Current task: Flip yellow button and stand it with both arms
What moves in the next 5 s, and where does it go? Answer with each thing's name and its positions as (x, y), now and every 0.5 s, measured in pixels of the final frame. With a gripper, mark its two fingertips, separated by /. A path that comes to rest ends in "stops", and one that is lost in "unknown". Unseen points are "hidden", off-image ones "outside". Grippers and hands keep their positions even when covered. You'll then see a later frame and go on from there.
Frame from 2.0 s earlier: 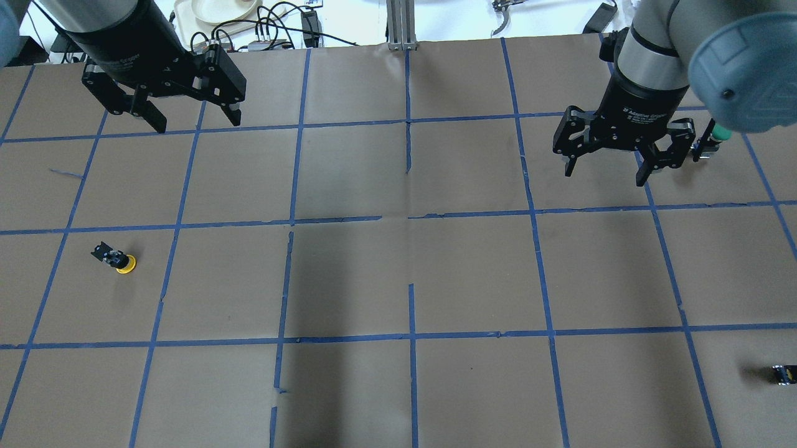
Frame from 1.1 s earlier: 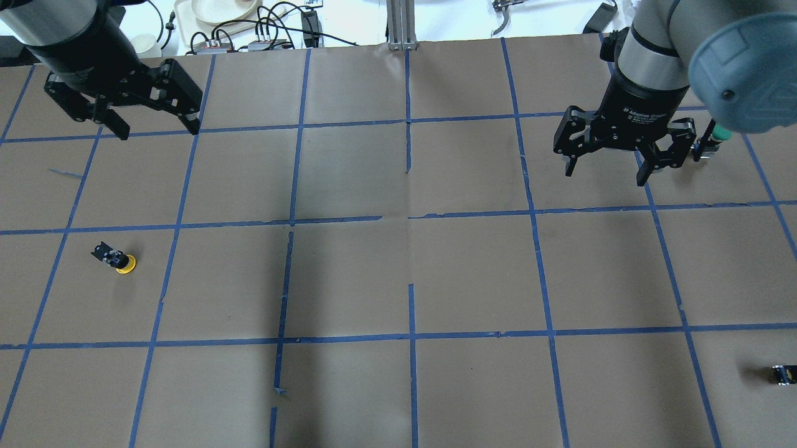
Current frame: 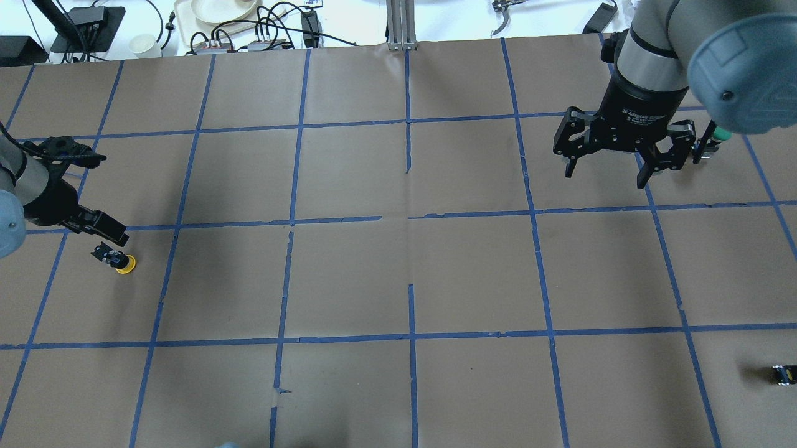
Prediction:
yellow push button: (115, 259) (115, 259) (115, 258) (115, 257) (138, 230) (241, 195) (356, 146) (411, 113) (421, 95) stops
robot's left gripper: (81, 227)/(122, 238) (84, 231)/(118, 250) (96, 245)/(126, 263) (104, 250)/(119, 259) (123, 226)/(138, 232) (226, 197)/(237, 192) (366, 144)/(377, 127) (413, 118)/(420, 93) (419, 107)/(424, 79) stops
robot's right gripper: (571, 174)/(637, 184) (572, 174)/(637, 184) (572, 175)/(637, 185) (571, 172)/(636, 182) (565, 160)/(628, 171) (560, 137)/(625, 148) (533, 156)/(598, 175) (500, 131)/(553, 174) (485, 89)/(522, 155) (460, 52)/(481, 130) (454, 69)/(471, 144)

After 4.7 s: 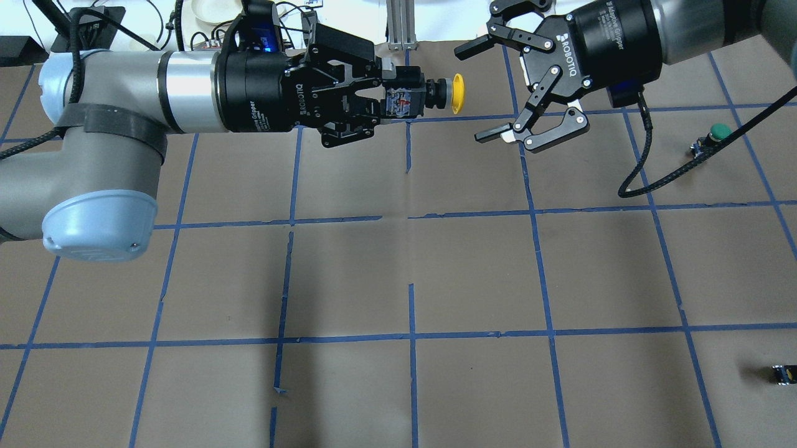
yellow push button: (421, 95) (421, 95) (421, 95) (421, 95) (423, 95) (425, 95) (456, 133) (528, 189) (611, 217) (670, 208) (707, 208)
robot's left gripper: (419, 107)/(424, 80) (419, 107)/(424, 79) (419, 107)/(424, 79) (420, 107)/(424, 79) (419, 108)/(424, 79) (406, 120)/(415, 57) (364, 117)/(379, 58) (300, 144)/(331, 104) (236, 170)/(282, 143) (184, 154)/(247, 143) (163, 142)/(230, 140)
robot's right gripper: (456, 60)/(474, 137) (452, 65)/(467, 140) (446, 61)/(459, 137) (442, 67)/(453, 134) (439, 85)/(444, 119) (440, 86)/(445, 120) (470, 121)/(480, 152) (521, 164)/(541, 187) (610, 198)/(634, 203) (662, 194)/(680, 184) (714, 197)/(723, 181)

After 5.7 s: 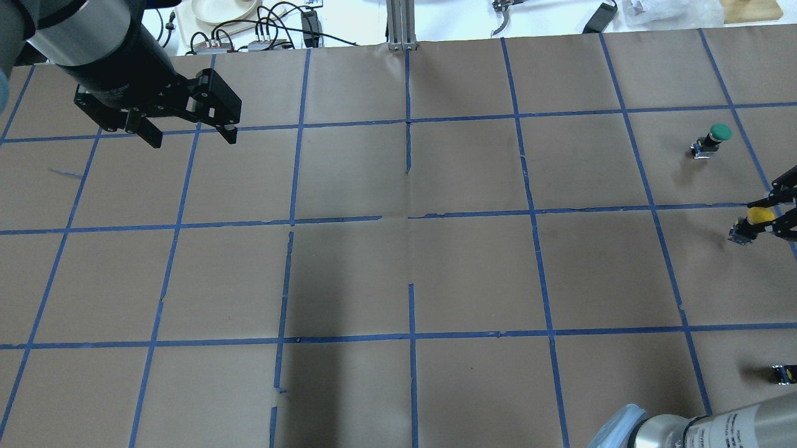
yellow push button: (751, 225) (751, 239) (740, 251) stops
robot's right gripper: (753, 226)/(753, 207) (756, 241)/(754, 222) (746, 252)/(743, 233) (746, 252)/(743, 233) (748, 257)/(744, 231) (758, 267)/(751, 228) (766, 251)/(769, 214) (715, 211)/(746, 186) (635, 183)/(690, 178) (578, 170)/(647, 174) (548, 182)/(623, 190)

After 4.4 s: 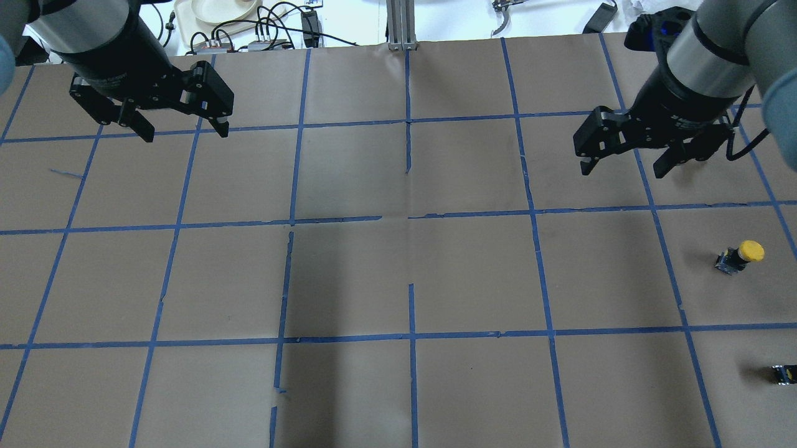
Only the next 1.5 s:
robot's right gripper: (587, 171)/(654, 173) (548, 179)/(622, 187) (557, 190)/(632, 198) (575, 183)/(651, 191)

